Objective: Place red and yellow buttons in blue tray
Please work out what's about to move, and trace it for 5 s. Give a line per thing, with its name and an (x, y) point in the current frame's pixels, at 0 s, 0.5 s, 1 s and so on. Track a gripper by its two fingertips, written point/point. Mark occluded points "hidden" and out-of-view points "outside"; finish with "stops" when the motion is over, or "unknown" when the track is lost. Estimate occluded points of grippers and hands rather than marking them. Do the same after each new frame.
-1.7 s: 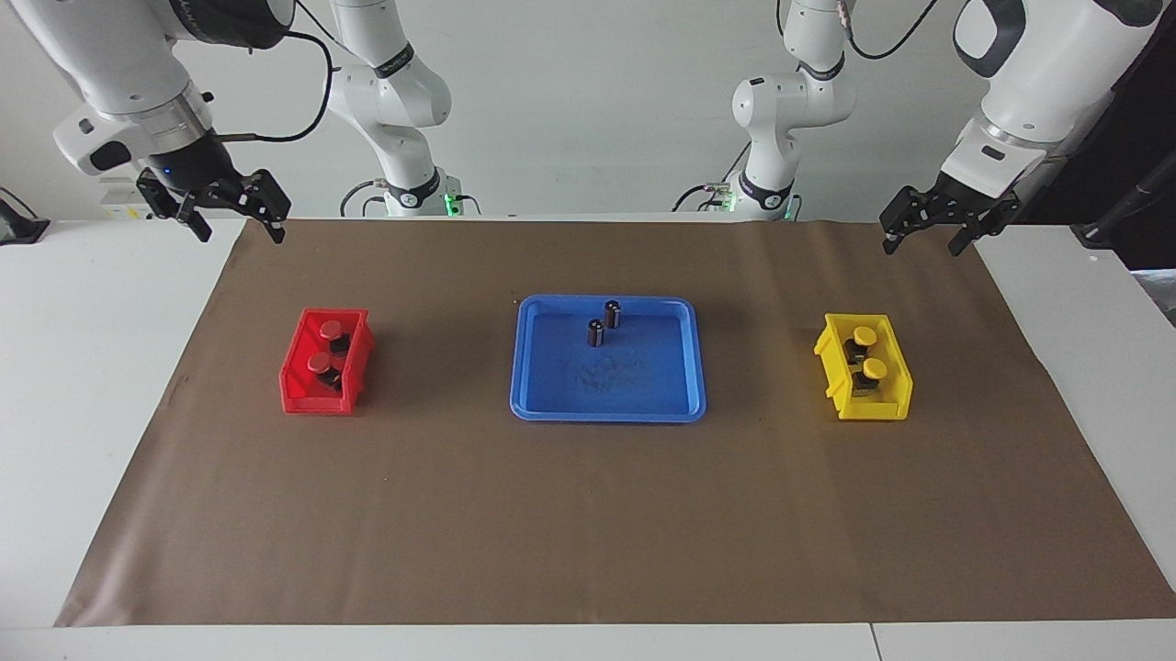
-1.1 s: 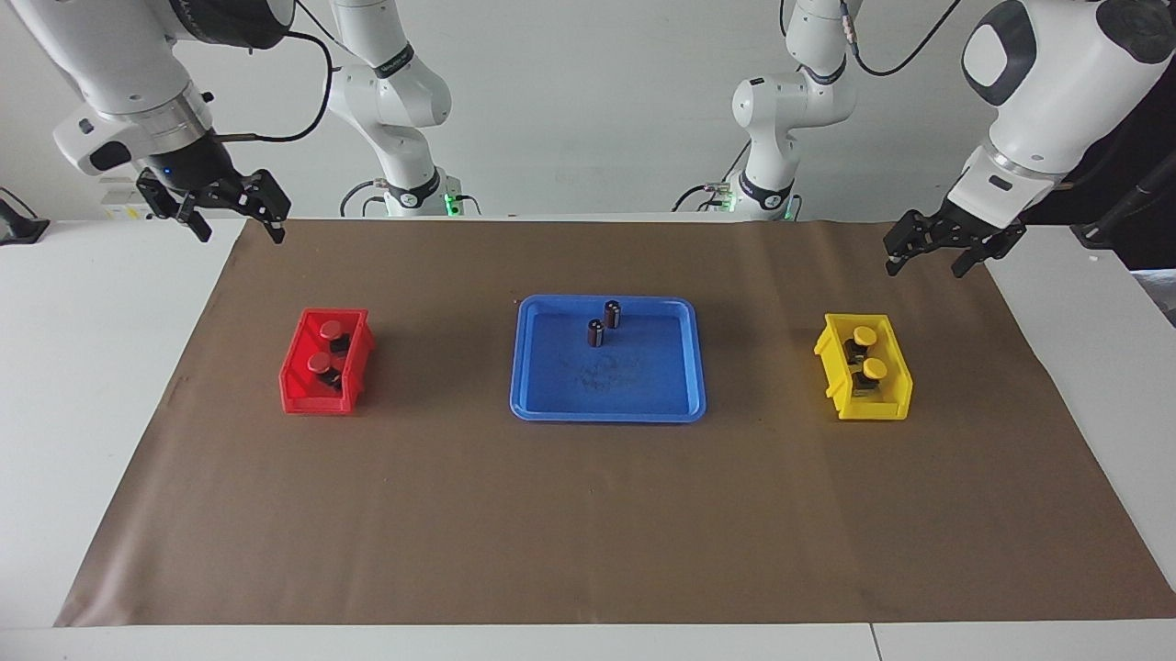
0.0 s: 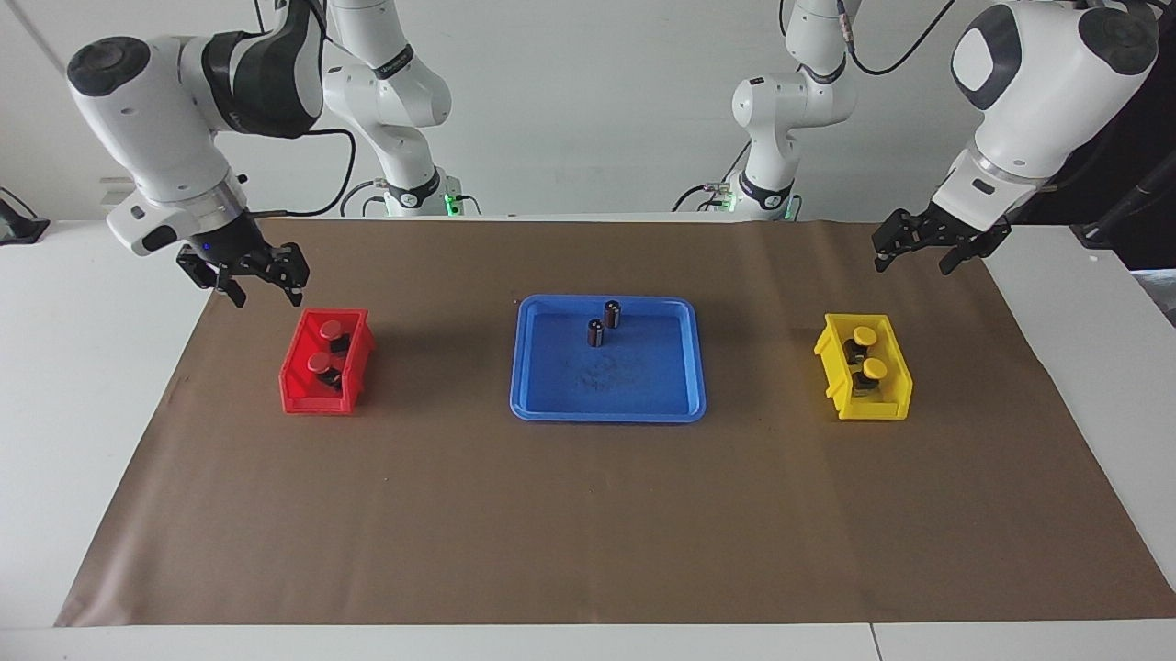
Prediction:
red push button: (325, 371) (325, 371) (325, 371) (325, 371) (324, 368) (326, 359) (377, 343) (548, 360) (587, 368) stops
yellow push button: (869, 375) (869, 375) (869, 375) (869, 375) (869, 375) (869, 375) (869, 375) (870, 375) (873, 375) (803, 367) (721, 365)
robot's left gripper: (884, 267)/(944, 269) (881, 270)/(941, 271) (877, 270)/(936, 271) (878, 272)/(936, 273) (878, 272)/(936, 273) (883, 320)/(936, 318) (871, 355)/(912, 353) (859, 364)/(898, 362) (864, 371)/(885, 370) (854, 343)/(879, 341) (707, 360)/(730, 357)
robot's right gripper: (243, 302)/(295, 301) (275, 369)/(319, 368) (294, 374)/(334, 373) (299, 367)/(337, 365) (309, 370)/(333, 368) (293, 353)/(317, 351) (354, 342)/(382, 340) (548, 357)/(573, 358) (579, 366)/(602, 368) (578, 370)/(603, 372) (492, 361)/(545, 366)

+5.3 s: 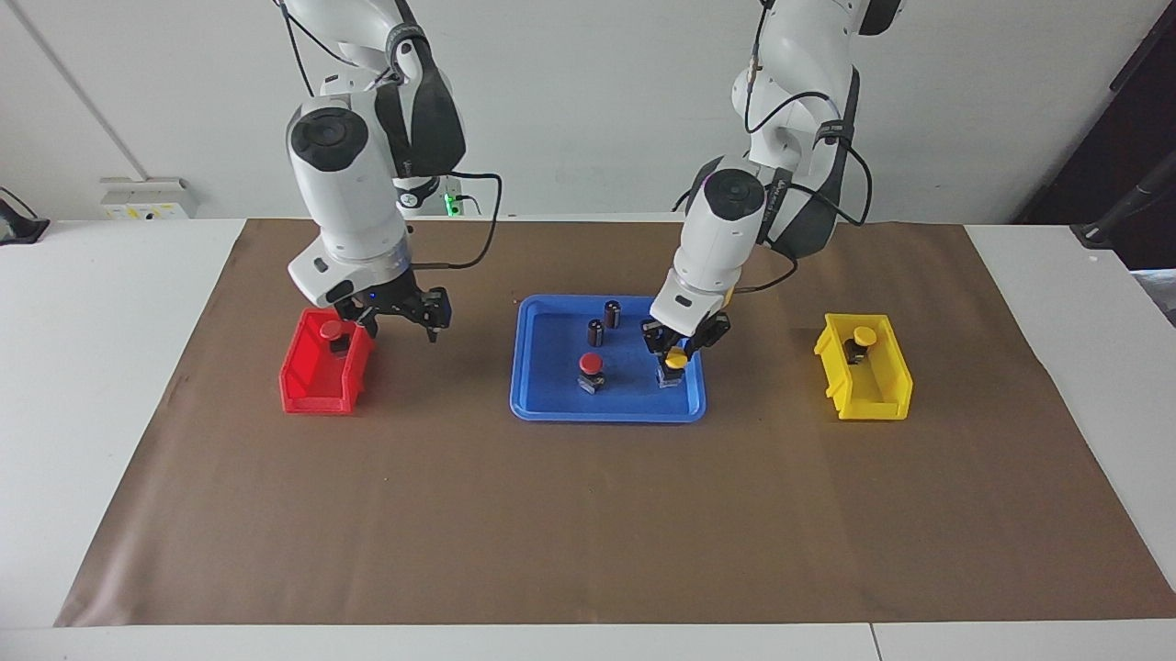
red push button: (334, 338) (334, 338) (334, 338) (334, 338) (334, 338) (334, 338) (320, 331) (405, 343) (524, 362) (536, 372) (540, 373)
yellow push button: (673, 369) (642, 371) stops
yellow push button: (860, 343) (860, 343) (860, 343) (860, 343) (860, 343) (860, 343) (860, 343) (860, 343) (859, 343) (825, 331) (689, 354)
robot's left gripper: (662, 361)/(684, 358) (629, 364)/(650, 361) (632, 349)/(675, 343) (789, 288)/(848, 288) (905, 260)/(966, 263) (883, 304)/(938, 306) (872, 329)/(910, 328) (851, 334)/(887, 333) (854, 340)/(875, 340) (834, 318)/(857, 316) (678, 348)/(699, 345)
robot's right gripper: (376, 334)/(431, 337) (308, 316)/(357, 313) (298, 330)/(338, 327) (309, 339)/(343, 336) (313, 339)/(346, 336) (322, 337)/(346, 334) (300, 326)/(324, 322) (386, 336)/(413, 334) (513, 359)/(537, 359) (523, 370)/(546, 369) (526, 368)/(553, 367)

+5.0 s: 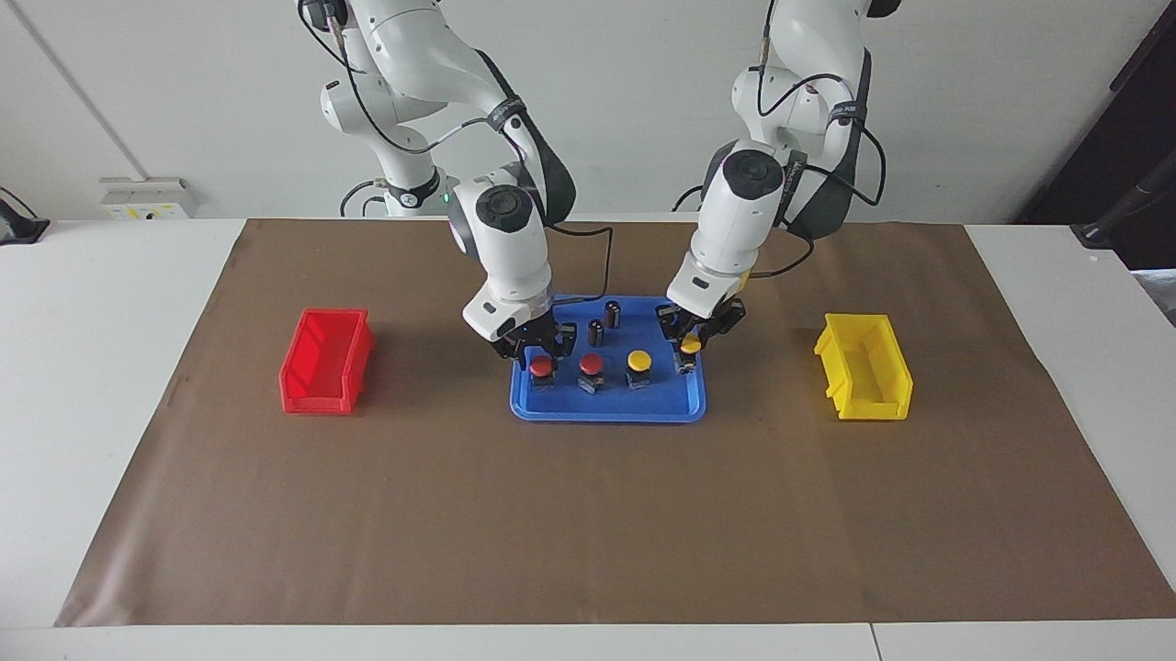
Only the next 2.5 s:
robot's left gripper: (677, 348)/(699, 346) (669, 364)/(689, 361) (680, 350)/(730, 340) (809, 305)/(867, 305) (890, 285)/(950, 288) (897, 278)/(958, 280)
robot's right gripper: (526, 368)/(553, 367) (457, 355)/(512, 359) (344, 276)/(405, 283) (246, 222)/(310, 230) (214, 225)/(278, 232) (216, 225)/(280, 231)

